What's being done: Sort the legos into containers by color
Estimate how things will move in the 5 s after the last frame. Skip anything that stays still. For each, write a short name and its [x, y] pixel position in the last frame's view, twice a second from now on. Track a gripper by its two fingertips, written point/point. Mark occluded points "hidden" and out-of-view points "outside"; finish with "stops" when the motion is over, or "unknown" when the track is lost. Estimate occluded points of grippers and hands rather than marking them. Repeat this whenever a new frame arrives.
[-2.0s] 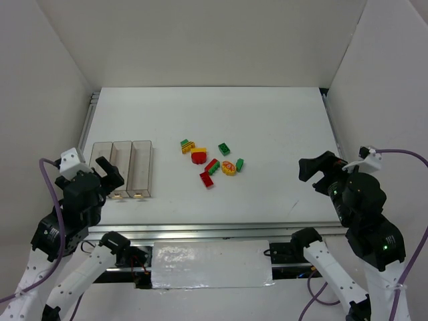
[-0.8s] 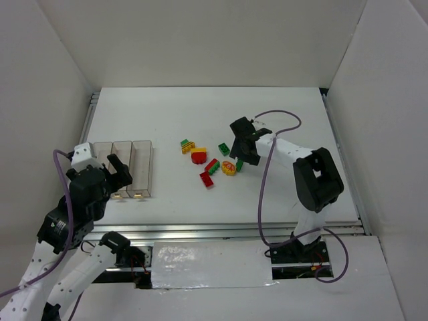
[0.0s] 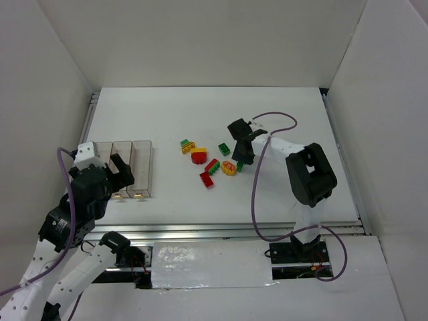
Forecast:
green rounded lego brick: [240, 165] [241, 166] [232, 159] [216, 163] [205, 166] [200, 165] [185, 154] hidden hidden [141, 173] [141, 173]
robot's left gripper: [103, 173]/[129, 165] [104, 173]/[129, 165] [151, 165]/[169, 163] [195, 169]/[205, 174] [203, 169]/[213, 174] [205, 169]/[210, 171] [182, 158]/[190, 159] [130, 151]/[139, 151] [128, 158]/[149, 158] [118, 150]/[140, 145] [115, 158]/[138, 150]
robot's right gripper: [238, 160]/[245, 162] [240, 161]/[245, 163] [231, 151]/[236, 152] [214, 157]/[220, 159] [206, 158]/[212, 161] [202, 159]/[208, 161] [220, 147]/[239, 157] [235, 150]/[255, 159] [227, 156]/[247, 162] [222, 145]/[243, 151] [215, 148]/[233, 146]

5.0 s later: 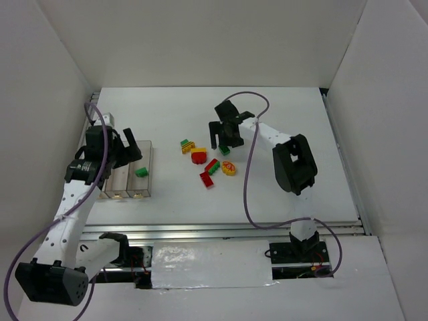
green rectangular lego brick: [224, 149] [225, 150] hidden [193, 168] [198, 166] [190, 163] [139, 148] [137, 159] [143, 165] [143, 165] hidden
robot's left gripper: [116, 158]/[139, 151] [127, 159]/[150, 154] [151, 153]/[169, 150] [189, 162]/[200, 158] [192, 165]/[201, 161] [192, 161]/[194, 160] [134, 143]/[137, 142] [125, 157]/[144, 153] [141, 144]/[163, 138] [176, 142]/[197, 139] [203, 158]/[219, 164]
robot's right gripper: [215, 148]/[233, 146] [223, 153]/[230, 151] [221, 154]/[228, 153] [191, 176]/[195, 171] [195, 172]/[200, 166] [189, 175]/[204, 161] [204, 167]/[222, 158] [205, 171]/[221, 161] [209, 168]/[227, 161] [223, 168]/[245, 169] [236, 166]/[257, 168]

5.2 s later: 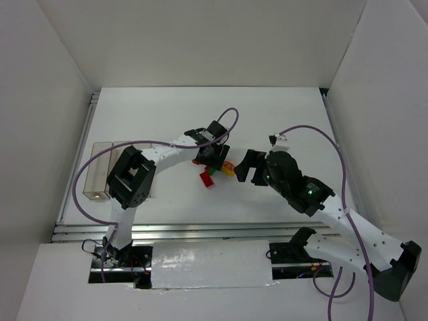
red rectangular lego brick: [211, 165] [210, 165] [209, 167] hidden [220, 172] hidden hidden [223, 196] stops
flat green lego plate: [214, 168] [214, 168] [213, 169] hidden [224, 175] hidden hidden [227, 200] stops
robot's left gripper: [204, 163]/[218, 169] [207, 166]/[218, 171] [208, 164]/[216, 167] [212, 163]/[220, 168] [221, 177]/[227, 185] [221, 177]/[227, 184] [217, 173]/[230, 191] [217, 190]/[222, 209] [220, 198]/[222, 206] stops
robot's right gripper: [235, 169]/[257, 170] [235, 169]/[256, 171] [236, 170]/[257, 171] [243, 161]/[259, 168] [219, 168]/[234, 173] [220, 172]/[226, 173] [221, 174]/[225, 171] [223, 196]/[222, 188] [221, 195]/[221, 187] [225, 203]/[223, 186] [223, 196]/[222, 188]

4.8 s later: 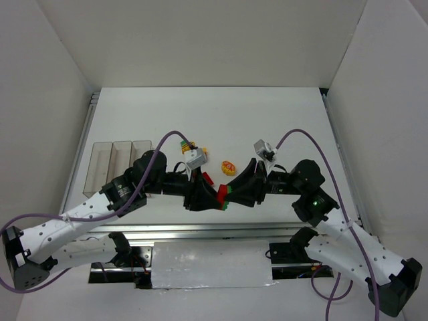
red rectangular lego brick: [221, 196] [220, 195] [219, 194] [204, 179] [167, 146] hidden [118, 161] [122, 161] stops
flat green lego plate: [227, 198] [226, 196] [225, 195] [227, 193] [228, 188] [227, 189] [225, 191] [205, 181] [164, 167] [142, 181] [140, 192]
robot's left gripper: [220, 197]/[222, 205] [218, 195]/[219, 204] [219, 195]/[220, 204] [212, 188]/[214, 196] [175, 153]/[183, 158] [106, 149]/[116, 148] [108, 157]/[118, 156] [103, 160]/[125, 154] [81, 167]/[103, 151] [84, 168]/[106, 153] [91, 164]/[114, 151]
robot's right gripper: [223, 196]/[222, 188] [224, 200]/[222, 188] [223, 198]/[222, 188] [223, 195]/[222, 187] [225, 189]/[227, 182] [224, 190]/[226, 183] [224, 192]/[225, 185] [205, 188]/[208, 183] [150, 161]/[157, 161] [133, 175]/[144, 174] [153, 172]/[169, 171]

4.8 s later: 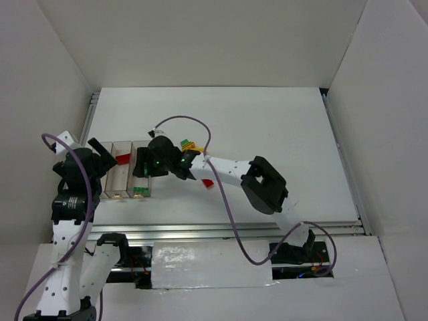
yellow lego with black stripes: [188, 147] [188, 147] [188, 147] [188, 147] [189, 148] [189, 145] [199, 156] [203, 163] [203, 170] [208, 179] [217, 186]
robot's left gripper: [84, 168]/[106, 152] [128, 147]/[151, 139] [176, 144]/[195, 136] [176, 147]/[192, 138] [181, 146]/[188, 142] [176, 148]/[183, 144] [195, 150]/[204, 146] [201, 154]/[209, 151] [199, 153]/[207, 150] [168, 147]/[176, 142] [133, 170]/[140, 164]
robot's right gripper: [134, 173]/[150, 172] [197, 162]/[216, 161] [235, 171]/[255, 171] [239, 183]/[258, 182] [237, 184]/[257, 183] [229, 185]/[247, 184] [207, 170]/[221, 169] [200, 162]/[209, 161] [201, 161]/[207, 160] [205, 178]/[210, 175] [214, 184]/[219, 181]

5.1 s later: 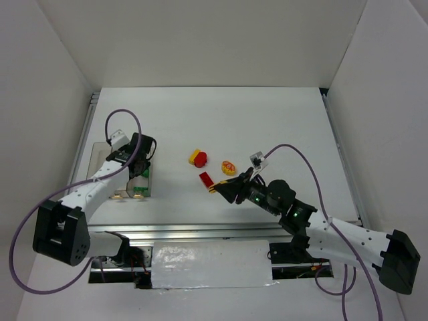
yellow lego with black stripes: [218, 187] [219, 189] [214, 191] [212, 196] [212, 195] [198, 160] hidden hidden [103, 166] [103, 165] hidden
robot's left gripper: [133, 170]/[140, 165] [126, 177]/[143, 162] [177, 155]/[189, 157] [206, 192]/[204, 208] [211, 200]/[211, 207] [180, 156]/[187, 158] [104, 153]/[114, 151] [89, 165]/[98, 162] [84, 166]/[106, 159] [74, 152]/[95, 138] [119, 156]/[142, 151]
robot's right gripper: [215, 185]/[220, 182] [215, 189]/[221, 185] [210, 189]/[213, 184] [209, 197]/[209, 190] [208, 199]/[207, 192] [225, 179]/[233, 164] [228, 180]/[239, 168] [226, 187]/[236, 173] [223, 187]/[233, 175] [221, 178]/[235, 170] [222, 162]/[239, 163]

